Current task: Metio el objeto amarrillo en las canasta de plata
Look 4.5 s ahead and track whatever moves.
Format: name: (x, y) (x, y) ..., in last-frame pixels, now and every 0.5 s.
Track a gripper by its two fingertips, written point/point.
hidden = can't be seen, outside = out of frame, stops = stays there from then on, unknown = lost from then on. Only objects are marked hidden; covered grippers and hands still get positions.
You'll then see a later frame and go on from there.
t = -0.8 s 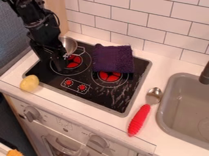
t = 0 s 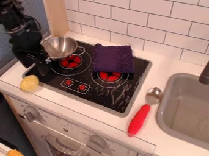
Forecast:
yellow potato: (29, 83) (29, 83) (28, 84) (28, 84) (26, 73) (27, 57) (39, 40) (55, 40) (57, 46) (56, 50)
black robot gripper: (27, 67)/(44, 75) (25, 73)/(40, 81) (23, 80)/(37, 88) (20, 87)/(34, 94) (19, 77)/(33, 84) (21, 61)/(35, 68) (33, 44)/(47, 50) (49, 44)/(62, 48) (50, 50)/(64, 53) (48, 53)/(65, 56)

